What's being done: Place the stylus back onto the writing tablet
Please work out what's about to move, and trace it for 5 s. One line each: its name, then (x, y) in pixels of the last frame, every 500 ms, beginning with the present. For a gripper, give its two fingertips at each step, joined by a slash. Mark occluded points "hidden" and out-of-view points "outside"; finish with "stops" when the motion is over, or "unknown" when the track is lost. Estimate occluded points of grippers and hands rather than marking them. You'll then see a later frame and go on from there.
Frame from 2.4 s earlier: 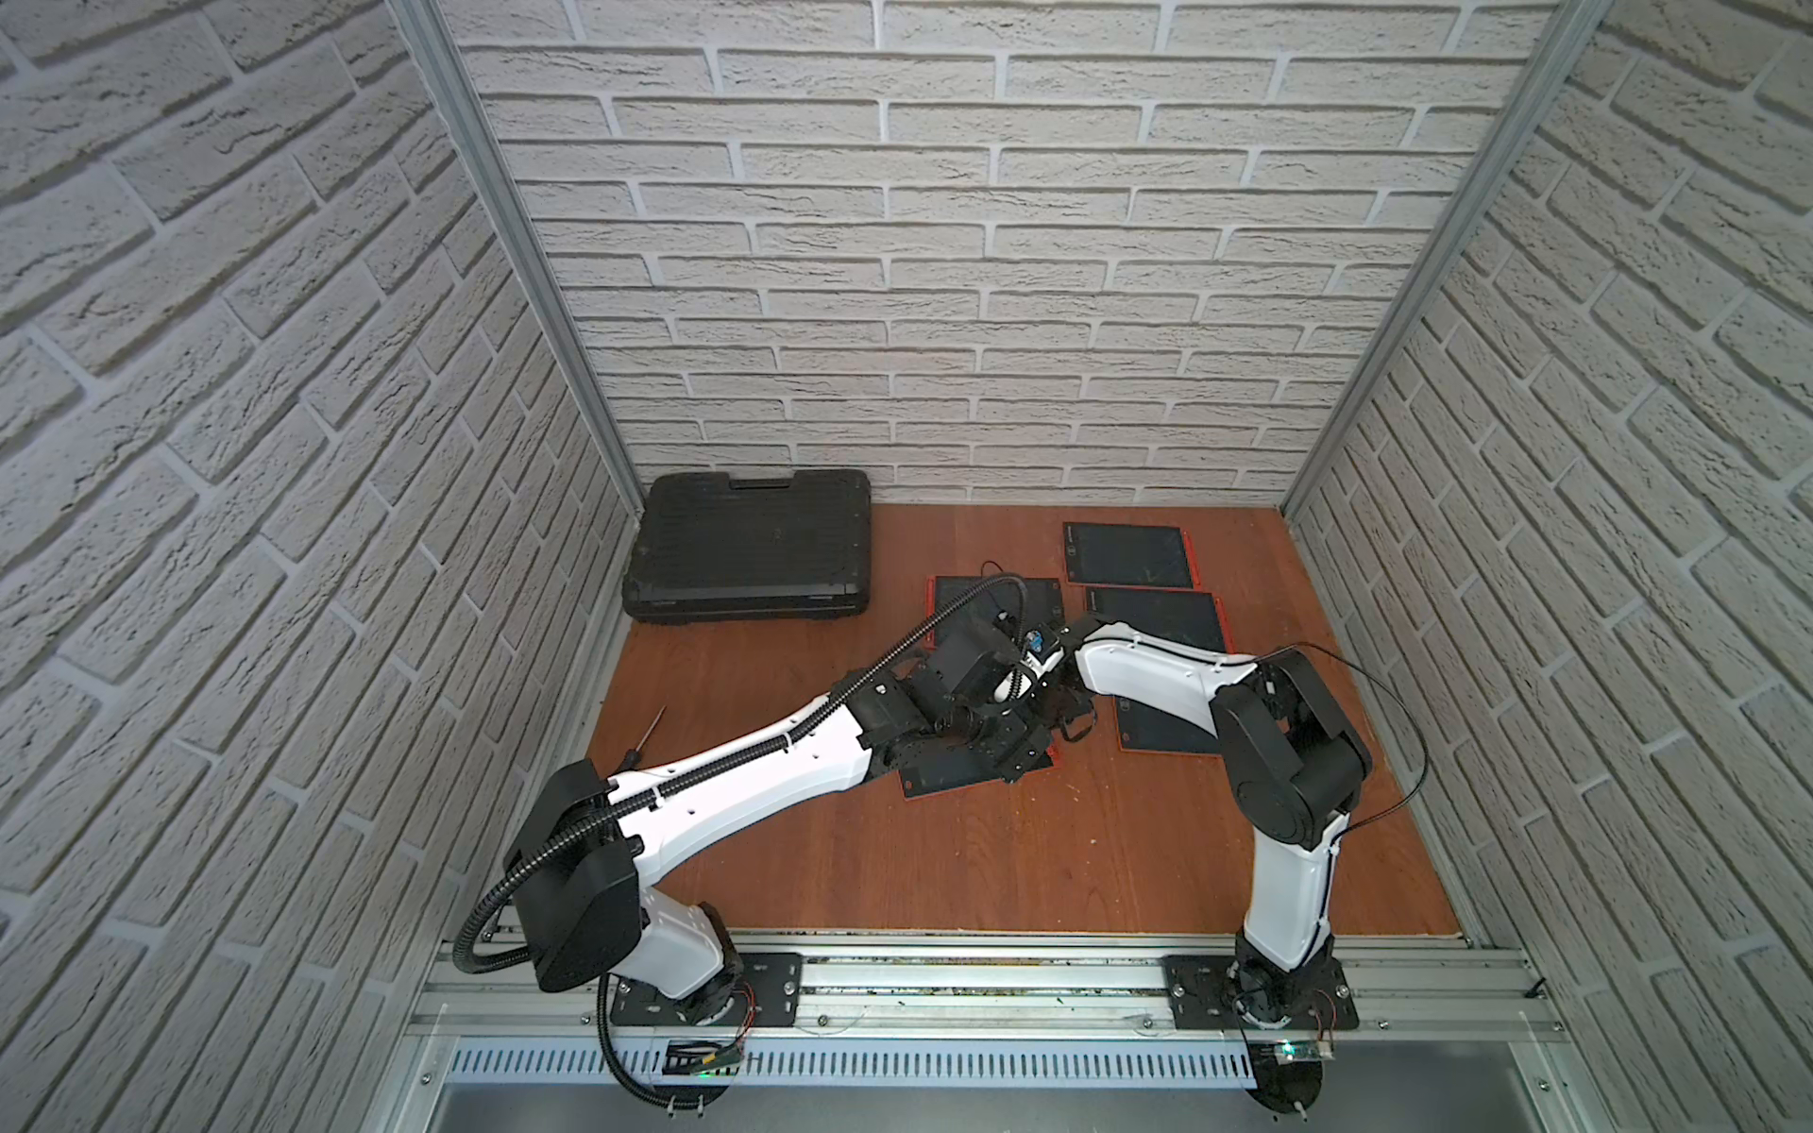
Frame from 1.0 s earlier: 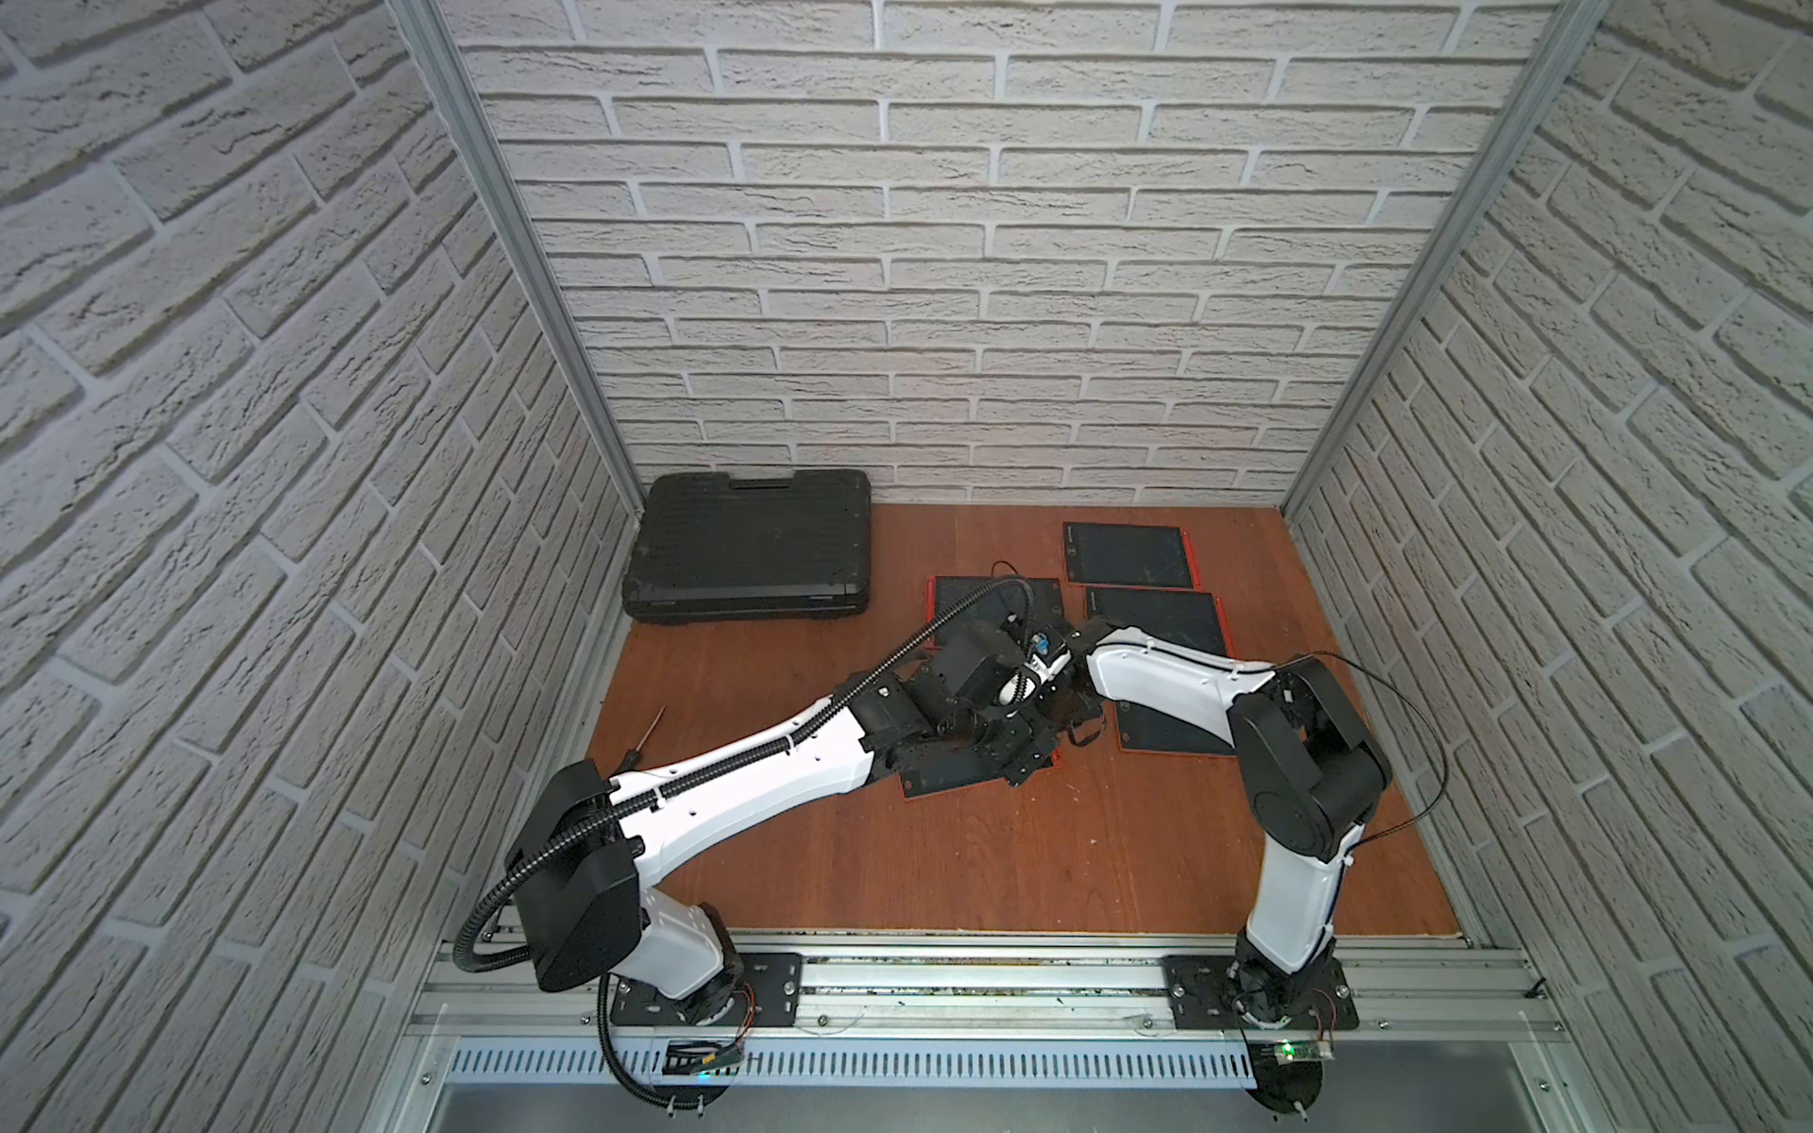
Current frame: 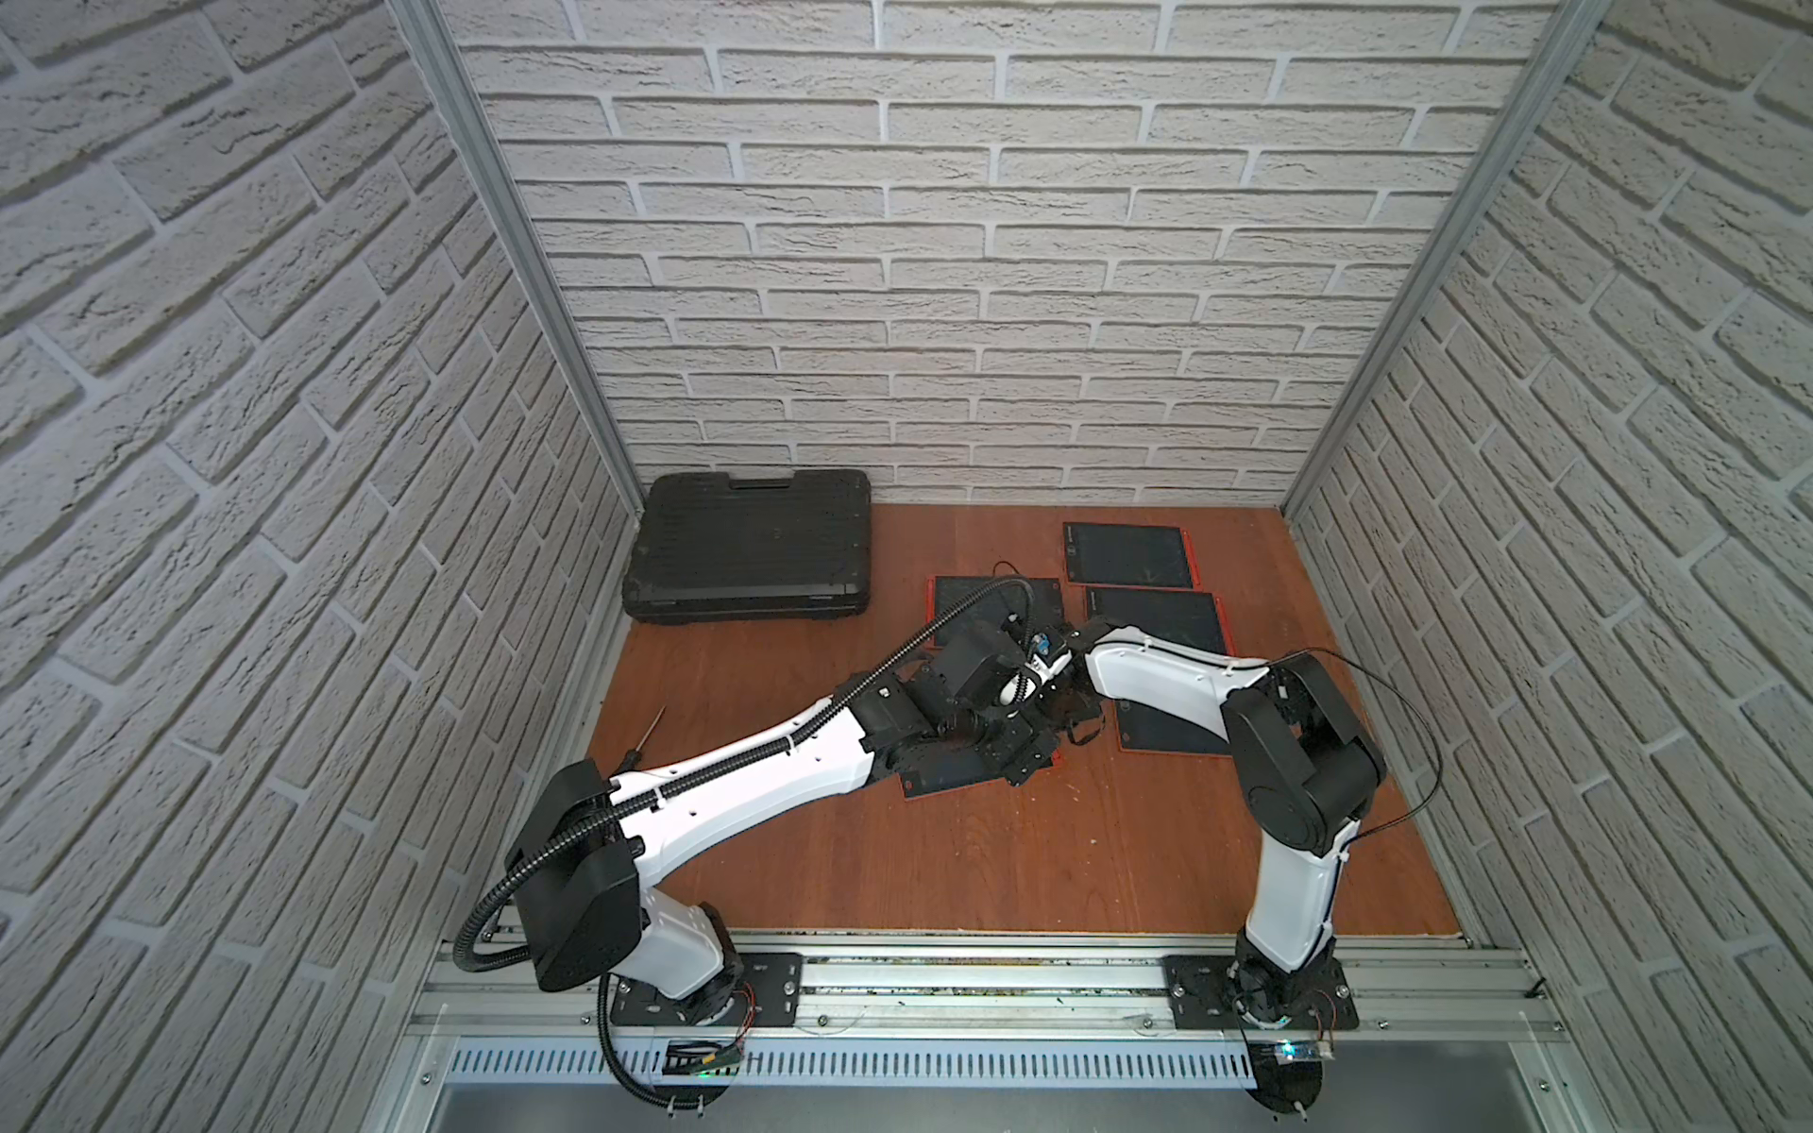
black writing tablet with red edge: (972, 736) (972, 736) (972, 736) (972, 736) (972, 736) (972, 736) (972, 736) (977, 730) (990, 713) (999, 700) (1003, 697)
robot's left gripper: (1005, 685)/(1055, 744) (1005, 685)/(1056, 744) (1007, 679)/(1057, 739) (938, 677)/(1008, 714) (821, 767)/(894, 754) (852, 771)/(917, 747) (863, 765)/(925, 739) (896, 739)/(954, 713) (919, 697)/(972, 671) (923, 684)/(976, 659) (886, 654)/(946, 640)
robot's right gripper: (1045, 721)/(1046, 721) (1045, 721)/(1046, 721) (1041, 718)/(1043, 717) (1029, 717)/(1039, 717) (1009, 767)/(1035, 767) (978, 789)/(1018, 788) (975, 785)/(1019, 785) (979, 774)/(1026, 778) (985, 762)/(1033, 766) (989, 746)/(1037, 749) (1026, 729)/(1078, 724)

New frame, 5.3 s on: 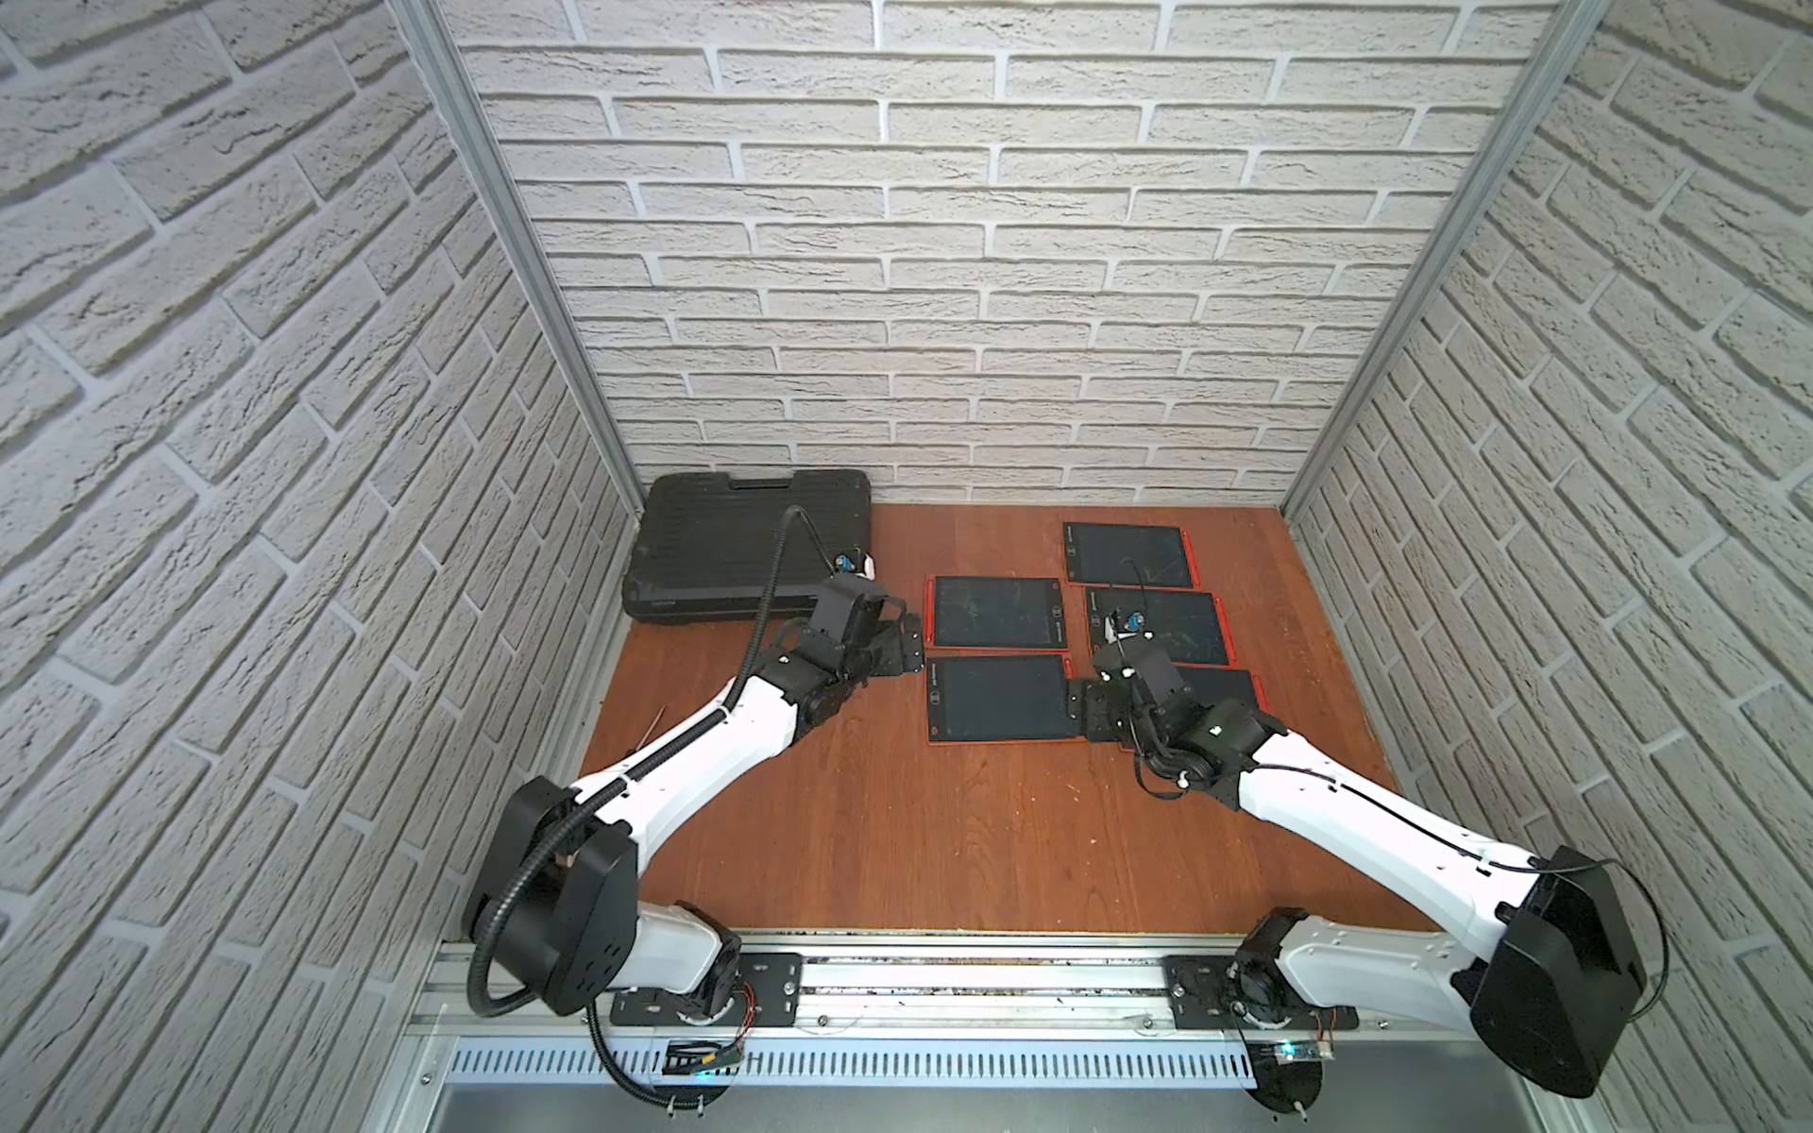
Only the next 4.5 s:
robot's left gripper: (847, 632)/(914, 628) (742, 656)/(816, 650) (669, 693)/(742, 668) (665, 692)/(737, 672) (658, 682)/(730, 668) (691, 682)/(759, 678) (690, 658)/(756, 655) (677, 673)/(744, 663) (692, 654)/(756, 650) (690, 661)/(755, 656)
robot's right gripper: (1072, 689)/(1137, 687) (1137, 637)/(1215, 637) (1152, 661)/(1224, 659) (1139, 668)/(1207, 665) (1137, 667)/(1204, 664) (1137, 657)/(1204, 654) (1137, 661)/(1204, 658) (1153, 674)/(1221, 676) (1126, 656)/(1190, 647) (1128, 657)/(1193, 649)

